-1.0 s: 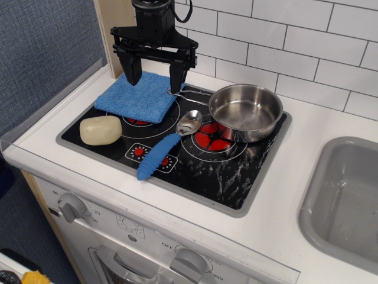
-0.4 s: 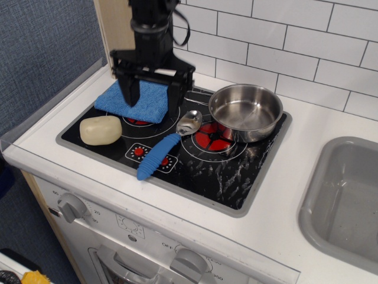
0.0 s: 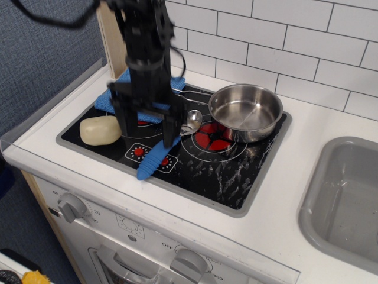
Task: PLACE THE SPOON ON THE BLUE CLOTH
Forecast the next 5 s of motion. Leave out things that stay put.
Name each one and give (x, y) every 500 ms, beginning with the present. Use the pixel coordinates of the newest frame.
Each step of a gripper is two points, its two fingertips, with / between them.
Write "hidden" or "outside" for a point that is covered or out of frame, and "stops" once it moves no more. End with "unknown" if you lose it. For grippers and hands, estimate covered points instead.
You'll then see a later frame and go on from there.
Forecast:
blue-handled metal spoon: (168, 144) (169, 144) (175, 148) (146, 119) (118, 90) (122, 89) (126, 88) (127, 91) stops
black robot gripper: (128, 137)/(169, 147) (146, 154)/(179, 165) (162, 154)/(181, 162) (135, 124)/(154, 131) (108, 93)/(128, 100) (113, 92)/(131, 98) (117, 92)/(134, 96) (113, 87)/(143, 95) (118, 75)/(151, 86) (118, 78)/(151, 89) (118, 78)/(151, 89)

